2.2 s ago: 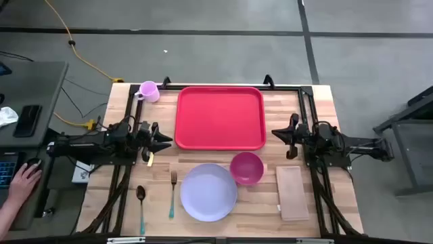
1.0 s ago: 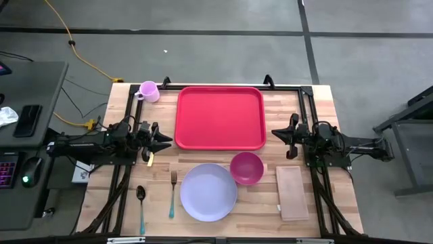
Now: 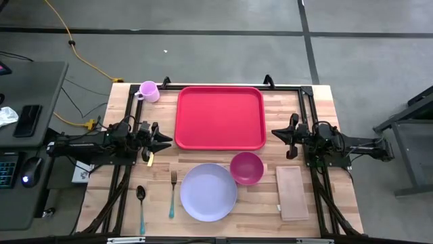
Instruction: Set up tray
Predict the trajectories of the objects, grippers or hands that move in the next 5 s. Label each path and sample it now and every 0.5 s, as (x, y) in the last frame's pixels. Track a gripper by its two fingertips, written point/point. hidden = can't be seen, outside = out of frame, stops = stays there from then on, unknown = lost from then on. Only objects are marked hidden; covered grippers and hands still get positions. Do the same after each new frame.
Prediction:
robot's left gripper: (173, 141)/(172, 147) (173, 140)/(171, 145) (159, 107)/(159, 111) (157, 94)/(161, 98) (156, 83)/(163, 87) (156, 84)/(162, 89) (148, 81)/(154, 84) (150, 87)/(156, 90) stops
robot's right gripper: (272, 132)/(272, 132) (273, 131)/(273, 131) (277, 119)/(277, 119) (279, 116)/(279, 116) (279, 117)/(279, 117) (279, 117)/(279, 117) (278, 117)/(278, 117) (277, 118)/(277, 118) (276, 120)/(276, 120) (274, 123)/(274, 123) (274, 123)/(274, 123)

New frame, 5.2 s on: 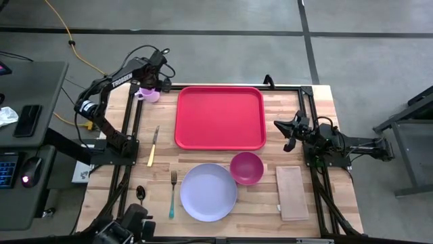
light purple mug: (148, 92) (148, 92) (147, 92) (153, 92) (159, 92) (172, 93) (184, 94) (189, 92) stops
robot's left gripper: (150, 88)/(157, 89) (150, 92)/(156, 93) (151, 92)/(155, 93) (154, 95)/(154, 95) (160, 95)/(160, 95) (181, 94)/(182, 94) (190, 100)/(190, 100) (196, 93)/(197, 93) stops

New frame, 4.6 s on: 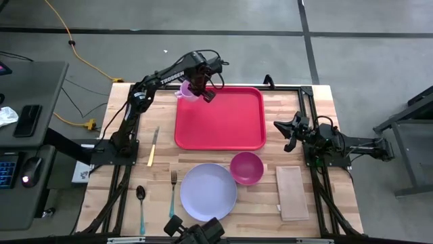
robot's left gripper: (196, 95)/(196, 95) (195, 97)/(196, 97) (196, 98)/(197, 98) (197, 98)/(197, 98) (196, 97)/(199, 99) (195, 97)/(199, 99) (195, 97)/(199, 99) (194, 97)/(197, 99) (197, 88)/(200, 90) (195, 81)/(199, 83) (187, 74)/(190, 76)

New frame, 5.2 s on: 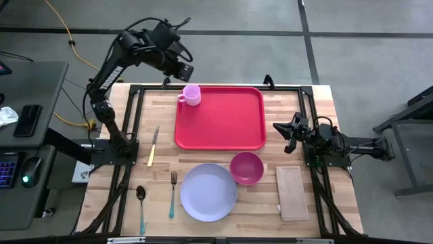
robot's left gripper: (185, 75)/(189, 77) (187, 82)/(190, 84) (192, 97)/(195, 101) (194, 128)/(195, 133) (196, 153)/(198, 158) (199, 156)/(201, 161) (202, 161)/(204, 166) (198, 163)/(200, 167) (193, 163)/(195, 167) (196, 158)/(198, 162) (190, 162)/(192, 166)

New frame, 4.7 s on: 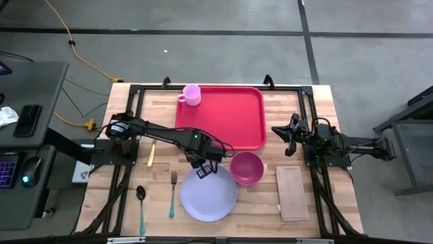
robot's left gripper: (194, 159)/(196, 162) (191, 163)/(193, 167) (193, 170)/(195, 173) (194, 166)/(196, 170) (194, 166)/(196, 169) (195, 162)/(198, 169) (197, 162)/(201, 171) (195, 163)/(199, 170) (197, 166)/(201, 173) (195, 168)/(196, 170) (193, 171)/(193, 171)

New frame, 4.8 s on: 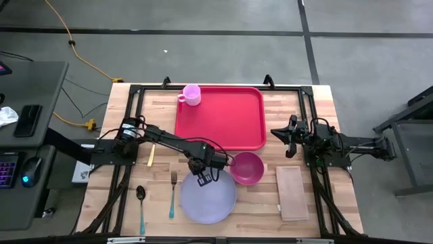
lavender plate: (207, 195) (203, 194) (198, 193) (195, 193) (198, 188) (213, 163) (220, 134) (225, 117) (228, 115) (230, 117) (225, 119)
robot's left gripper: (195, 170)/(195, 170) (191, 170)/(191, 170) (182, 167)/(182, 168) (174, 169)/(174, 169) (176, 165)/(176, 165) (191, 146)/(191, 146) (195, 124)/(196, 124) (198, 109)/(198, 109) (207, 112)/(207, 112) (205, 113)/(205, 113) (200, 113)/(201, 113)

